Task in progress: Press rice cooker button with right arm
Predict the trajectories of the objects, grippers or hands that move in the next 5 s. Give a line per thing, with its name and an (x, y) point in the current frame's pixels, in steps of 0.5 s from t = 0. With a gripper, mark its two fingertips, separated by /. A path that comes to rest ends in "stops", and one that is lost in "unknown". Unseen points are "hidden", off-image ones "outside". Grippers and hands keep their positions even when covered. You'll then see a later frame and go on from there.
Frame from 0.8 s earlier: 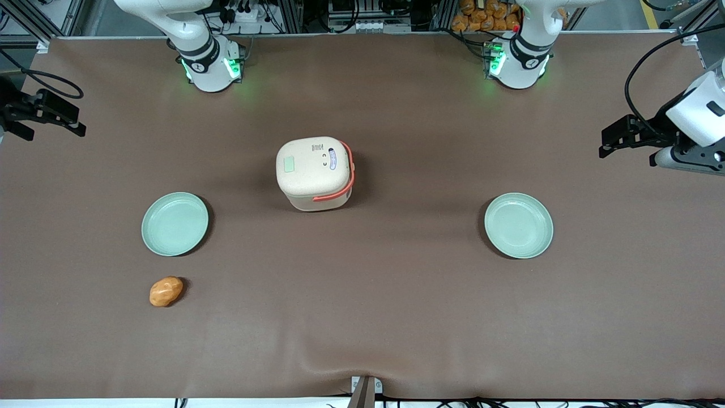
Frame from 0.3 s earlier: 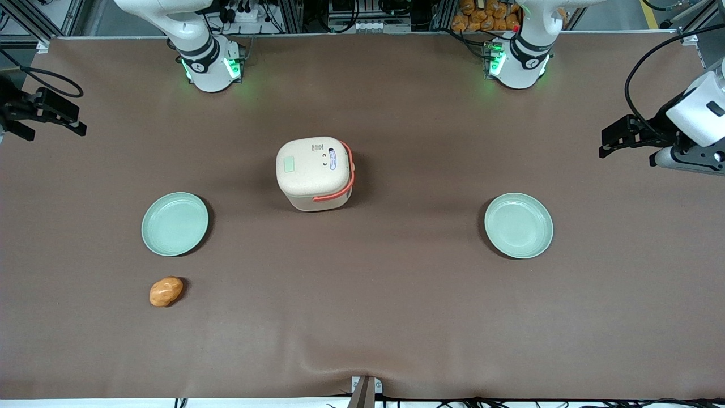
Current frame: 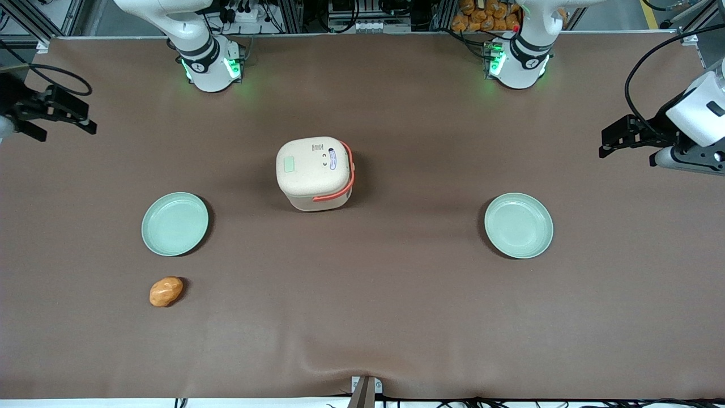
gripper: (47, 137)/(94, 130) (101, 138)/(134, 131) (163, 142)/(164, 142) (225, 160)/(226, 160) (267, 160)/(267, 160) (277, 165)/(277, 165) (285, 166)/(286, 166) stops

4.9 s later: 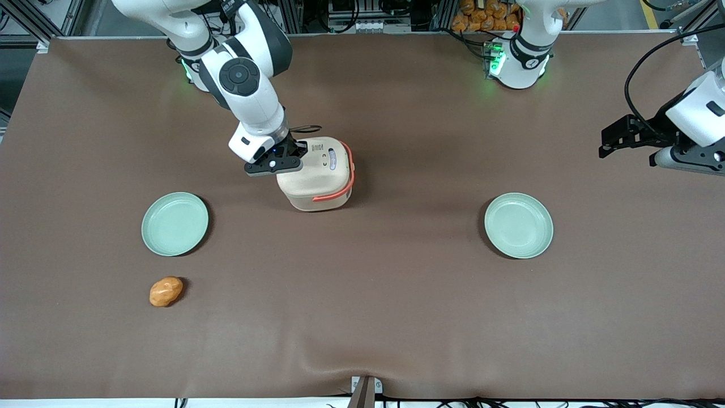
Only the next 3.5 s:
gripper: (289, 165)/(290, 165) (281, 162)/(281, 162) (259, 156)/(260, 156) (198, 162)/(216, 161) (117, 169)/(160, 166) (81, 166)/(126, 161) (76, 161)/(122, 155) (43, 158)/(90, 154)

